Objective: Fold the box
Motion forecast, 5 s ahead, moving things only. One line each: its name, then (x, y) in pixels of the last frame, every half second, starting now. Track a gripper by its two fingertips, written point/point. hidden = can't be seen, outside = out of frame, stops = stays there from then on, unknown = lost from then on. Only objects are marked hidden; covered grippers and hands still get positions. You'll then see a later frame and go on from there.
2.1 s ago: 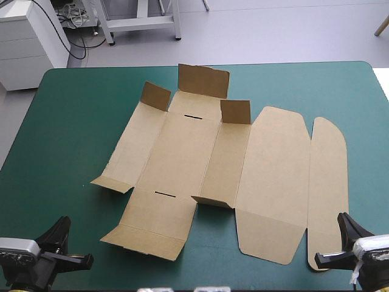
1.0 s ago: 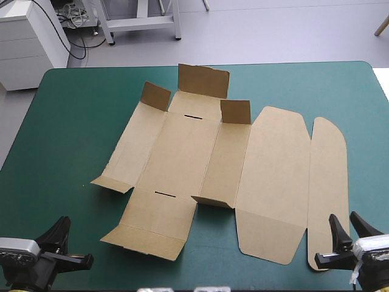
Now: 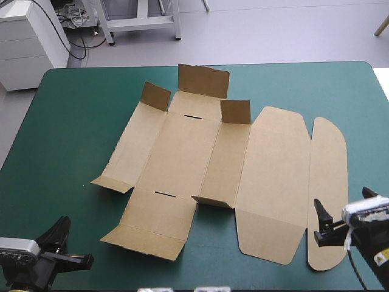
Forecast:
brown cardboard box: (230, 170) (230, 170) (230, 170) (230, 170) (230, 170) (223, 173) (212, 181) (211, 189) (210, 197) stops
right gripper: (316, 200)/(365, 188) (289, 148)/(323, 130) (251, 113)/(276, 98) (230, 113)/(248, 98) (230, 119)/(240, 108) (231, 119)/(233, 116) (225, 125)/(226, 122) (214, 132)/(215, 129) (203, 139)/(203, 136) (197, 147)/(203, 127) (200, 122)/(210, 103)

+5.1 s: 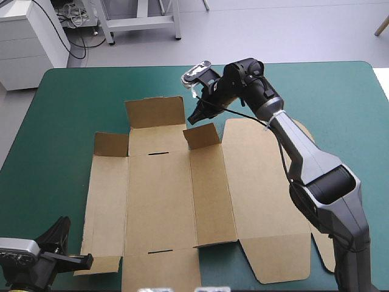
brown cardboard box: (210, 198) (210, 198) (210, 198) (210, 198) (210, 198) (210, 198) (211, 198) (211, 197) (211, 196) (210, 194) (205, 185)
left gripper: (62, 217)/(67, 217) (43, 216)/(86, 217) (38, 199)/(86, 200) (39, 166)/(83, 165) (64, 187)/(90, 185) (89, 207)/(98, 204) (95, 213)/(112, 209) (99, 216)/(117, 212) (101, 213)/(111, 212) (103, 211)/(106, 212) (106, 175)/(109, 176)
right gripper: (201, 117)/(211, 99) (225, 115)/(251, 103) (271, 146)/(304, 133) (292, 194)/(329, 176) (305, 201)/(343, 186) (316, 208)/(356, 196) stops

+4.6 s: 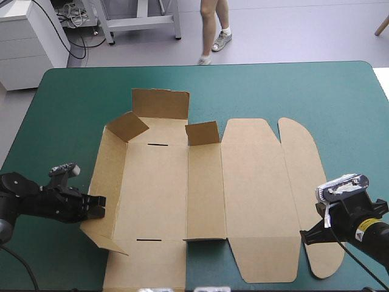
brown cardboard box: (210, 193) (204, 183) (203, 176) (220, 181) (238, 191) (244, 194) (246, 196) (247, 198) (246, 198) (244, 198) (243, 197)
left gripper: (103, 211)/(105, 212) (107, 169)/(110, 170) (118, 132)/(122, 133) (162, 118)/(164, 121) (189, 114)/(189, 117) (202, 114)/(202, 117) (203, 120)/(204, 123) (203, 125)/(203, 128) (201, 128)/(202, 131) (199, 127)/(200, 130) (197, 127)/(198, 130)
right gripper: (318, 207)/(358, 195) (318, 207)/(358, 195) (318, 206)/(357, 195) (315, 206)/(355, 194) (314, 206)/(354, 194) (314, 206)/(354, 194) (322, 204)/(360, 192) (319, 202)/(358, 192) (311, 196)/(353, 189) (321, 161)/(360, 157) (320, 107)/(347, 108)

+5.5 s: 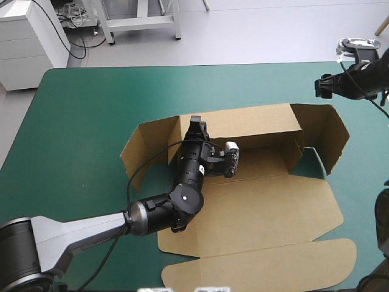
brown cardboard box: (242, 197) (240, 198) (239, 198) (238, 198) (238, 198) (236, 199) (229, 200) (237, 177) (237, 165) (235, 154) (235, 153)
left gripper: (196, 127)/(197, 130) (196, 127)/(197, 130) (196, 127)/(197, 130) (196, 127)/(197, 130) (196, 127)/(197, 130) (195, 126)/(196, 129) (199, 120)/(197, 142) (215, 125)/(210, 146) (193, 119)/(197, 140) (167, 113)/(180, 133) (103, 92)/(109, 112)
right gripper: (323, 77)/(322, 96) (315, 97)/(314, 115) (308, 118)/(307, 135) (300, 138)/(299, 154) (289, 141)/(284, 152) (274, 148)/(293, 142) (279, 141)/(284, 140) (283, 123)/(288, 122) (279, 115)/(284, 114) (274, 108)/(279, 107) (274, 108)/(279, 106)

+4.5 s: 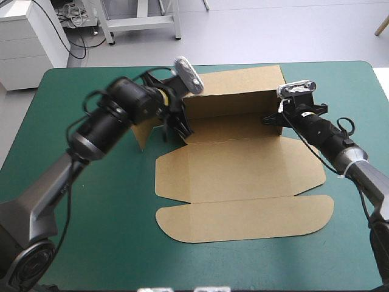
brown cardboard box: (235, 153) (235, 153) (235, 154) (232, 154) (227, 162) (221, 188) (220, 203) (224, 197) (226, 189) stops
left gripper: (165, 113)/(179, 133) (98, 91)/(104, 111) (63, 104)/(69, 126) (53, 123)/(62, 146) (49, 124)/(60, 147) stops
right gripper: (274, 108)/(279, 106) (274, 108)/(279, 106) (274, 108)/(279, 106) (272, 103)/(277, 101) (271, 99)/(276, 98) (273, 119)/(278, 118) (270, 138)/(275, 137) (267, 130)/(272, 130) (259, 115)/(268, 114) (260, 102)/(271, 102) (267, 106)/(276, 107)

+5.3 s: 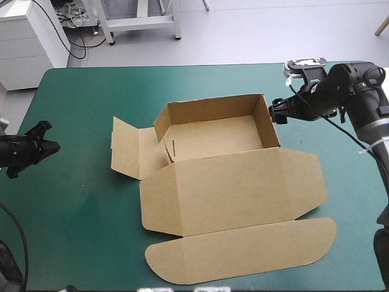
brown cardboard box: (229, 188) (229, 188) (229, 188) (229, 184) (231, 177) (227, 167) (211, 150) (206, 150) (202, 145) (203, 143) (217, 147)
left gripper: (49, 123)/(60, 147) (49, 123)/(61, 147) (49, 123)/(61, 147) (50, 125)/(60, 147) (51, 127)/(60, 147) (53, 129)/(60, 147) (52, 128)/(60, 146) (61, 132)/(68, 147) (89, 129)/(92, 138) (117, 123)/(117, 127) (146, 108)/(147, 113)
right gripper: (271, 115)/(280, 117) (264, 120)/(278, 119) (253, 127)/(274, 124) (254, 123)/(273, 120) (261, 111)/(273, 109) (269, 98)/(274, 97) (274, 85)/(280, 84) (268, 85)/(274, 84) (259, 83)/(265, 82) (255, 82)/(260, 81) (261, 84)/(267, 83)

